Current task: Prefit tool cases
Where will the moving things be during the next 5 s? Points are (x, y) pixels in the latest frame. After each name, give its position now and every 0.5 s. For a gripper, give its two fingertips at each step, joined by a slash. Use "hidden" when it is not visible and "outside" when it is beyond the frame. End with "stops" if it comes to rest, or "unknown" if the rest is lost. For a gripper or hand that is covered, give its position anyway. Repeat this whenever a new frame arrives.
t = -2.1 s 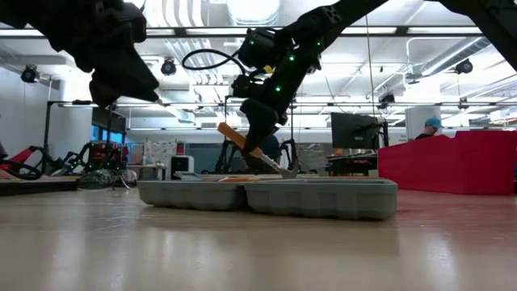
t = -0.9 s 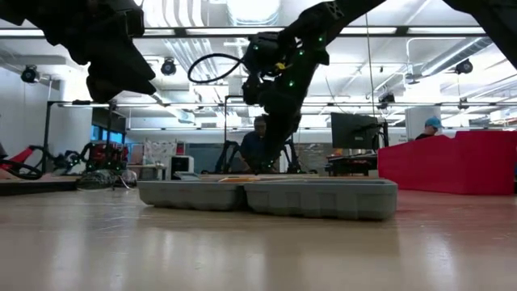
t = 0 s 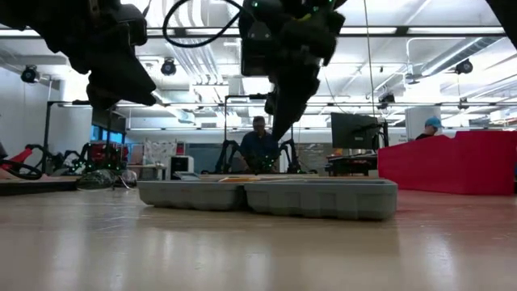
gray plastic tool case: (267, 197) (267, 197) (267, 197) (268, 197) (270, 197) (282, 197) stops
small orange bit holder: hidden hidden hidden hidden hidden (311, 183) (297, 162) (284, 141) (275, 125) (279, 133) (282, 160)
robot's left gripper: (154, 103)/(154, 90) (158, 113)/(156, 98) (166, 102)/(165, 84) (169, 95)/(168, 76) (165, 98)/(163, 79) (163, 98)/(161, 78) (161, 97)/(159, 78) (155, 95)/(151, 74) stops
robot's right gripper: (278, 131)/(276, 136) (313, 125)/(302, 132) (325, 147)/(300, 148) (349, 186)/(312, 181) (346, 212)/(317, 206) (325, 199)/(312, 196) (297, 153)/(288, 151) (277, 121)/(273, 120) (282, 129)/(280, 128) (281, 130)/(279, 129) (285, 158)/(284, 157)

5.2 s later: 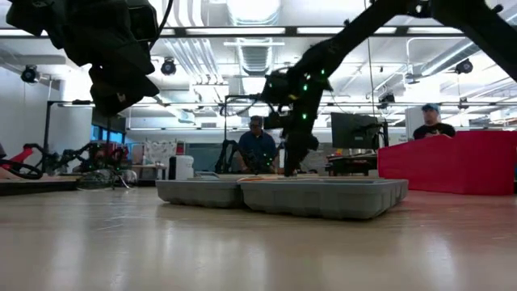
gray plastic tool case: (282, 197) (282, 197) (282, 197) (282, 197) (282, 197) (282, 197) (279, 196) (275, 176) (272, 178) (281, 184) (287, 194)
clear tester screwdriver: hidden hidden hidden hidden hidden hidden hidden hidden hidden (272, 177) (273, 161)
robot's left gripper: (154, 93)/(150, 71) (153, 92)/(148, 71) (152, 90)/(148, 68) (152, 91)/(146, 69) (151, 91)/(146, 70) (151, 92)/(146, 70) (150, 90)/(145, 68) (151, 84)/(146, 61) stops
robot's right gripper: (287, 174)/(287, 173) (289, 183)/(289, 182) (298, 171)/(297, 171) (292, 132)/(288, 134) (287, 118)/(275, 121) (300, 157)/(281, 155) (297, 194)/(279, 188) (282, 207)/(270, 200) (276, 203)/(269, 199) (283, 190)/(277, 187) (287, 175)/(282, 173)

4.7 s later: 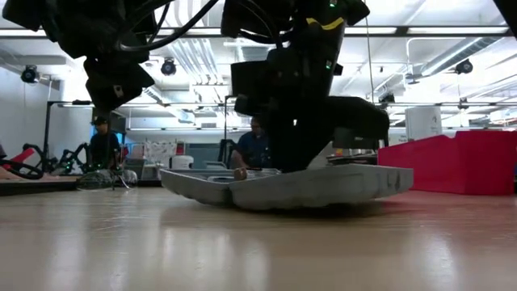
gray plastic tool case: (286, 187) (288, 198) stops
clear tester screwdriver: (272, 177) (274, 150) (273, 104) (276, 81) (287, 115) (298, 148) hidden hidden hidden hidden hidden
robot's left gripper: (150, 84)/(145, 60) (150, 83)/(145, 60) (150, 83)/(145, 60) (150, 83)/(145, 60) (149, 83)/(144, 59) (149, 82)/(143, 59) (151, 79)/(146, 55) (161, 76)/(157, 53) (169, 69)/(165, 46) (170, 71)/(165, 50) (173, 74)/(166, 52)
robot's right gripper: (285, 189)/(280, 186) (287, 161)/(282, 159) (281, 120)/(278, 119) (280, 92)/(278, 92) (294, 119)/(292, 119) (302, 150)/(301, 150) (292, 149)/(293, 149) (285, 162)/(286, 162) (265, 138)/(266, 139) (247, 106)/(248, 108) (249, 79)/(249, 82)

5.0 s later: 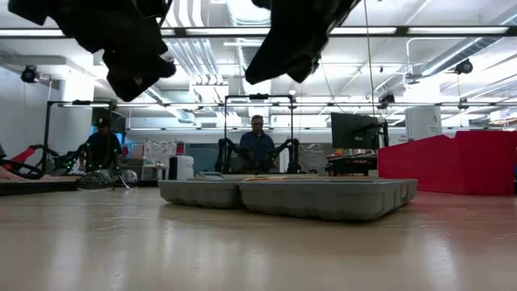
gray plastic tool case: (288, 198) (288, 198) (288, 198) (288, 198) (288, 198) (287, 198) (287, 198) (287, 196) (288, 186) (288, 185) (287, 194)
robot's left gripper: (173, 74)/(166, 52) (192, 92)/(185, 73) (212, 104)/(209, 87) (211, 125)/(209, 112) (212, 124)/(210, 111) (213, 124)/(211, 109) (212, 122)/(210, 107) (211, 121)/(208, 106) stops
robot's right gripper: (249, 79)/(249, 82) (317, 99)/(315, 103) (361, 117)/(350, 120) (365, 149)/(342, 148) (377, 183)/(350, 179) (371, 193)/(345, 189) (368, 210)/(347, 206) (359, 207)/(345, 204) (354, 180)/(344, 179) (345, 169)/(342, 169) (355, 170)/(348, 169)

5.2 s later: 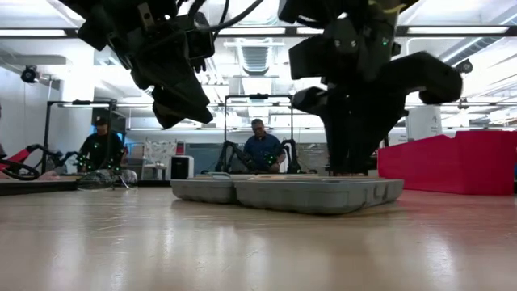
gray plastic tool case: (287, 194) (287, 194) (287, 194) (287, 194) (285, 194) (282, 189) (276, 162) (269, 136) (268, 142) (267, 197) (267, 197)
robot's left gripper: (209, 121)/(206, 105) (209, 120)/(206, 105) (209, 119)/(206, 103) (208, 117)/(205, 101) (207, 116)/(204, 99) (204, 117)/(201, 100) (204, 117)/(201, 100) (203, 116)/(199, 99) (201, 108)/(197, 90) (200, 105)/(196, 86) (212, 85)/(208, 66)
robot's right gripper: (351, 172)/(338, 170) (351, 178)/(327, 175) (352, 190)/(330, 187) (349, 200)/(331, 196) (344, 206)/(332, 204) (339, 195)/(331, 193) (327, 157)/(319, 157) (324, 128)/(316, 130) (322, 125)/(314, 125) (313, 117)/(306, 117) (302, 104)/(298, 104)

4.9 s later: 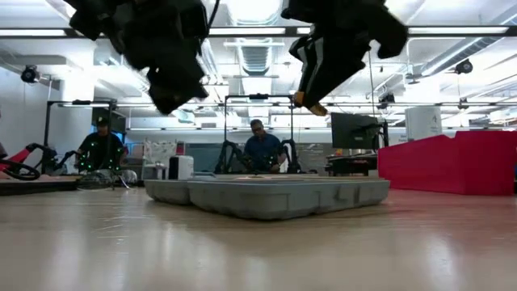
orange utility knife: (310, 104) (314, 123) (316, 141) (307, 159) (300, 174) hidden hidden hidden hidden hidden hidden
robot's left gripper: (207, 95)/(202, 75) (223, 77)/(220, 60) (218, 93)/(216, 76) (221, 95)/(221, 79) (223, 92)/(222, 75) (224, 88)/(223, 71) (200, 136)/(203, 124) (192, 162)/(197, 154) (169, 178)/(173, 174) (173, 185)/(175, 184) (165, 187)/(167, 187)
robot's right gripper: (305, 107)/(300, 106) (306, 106)/(304, 105) (312, 145)/(311, 143) (292, 159)/(293, 158) (294, 178)/(296, 177) (297, 183)/(300, 182) (279, 150)/(278, 149) (269, 139)/(267, 139) (266, 134)/(263, 133) (314, 156)/(308, 156) (327, 147)/(320, 148)

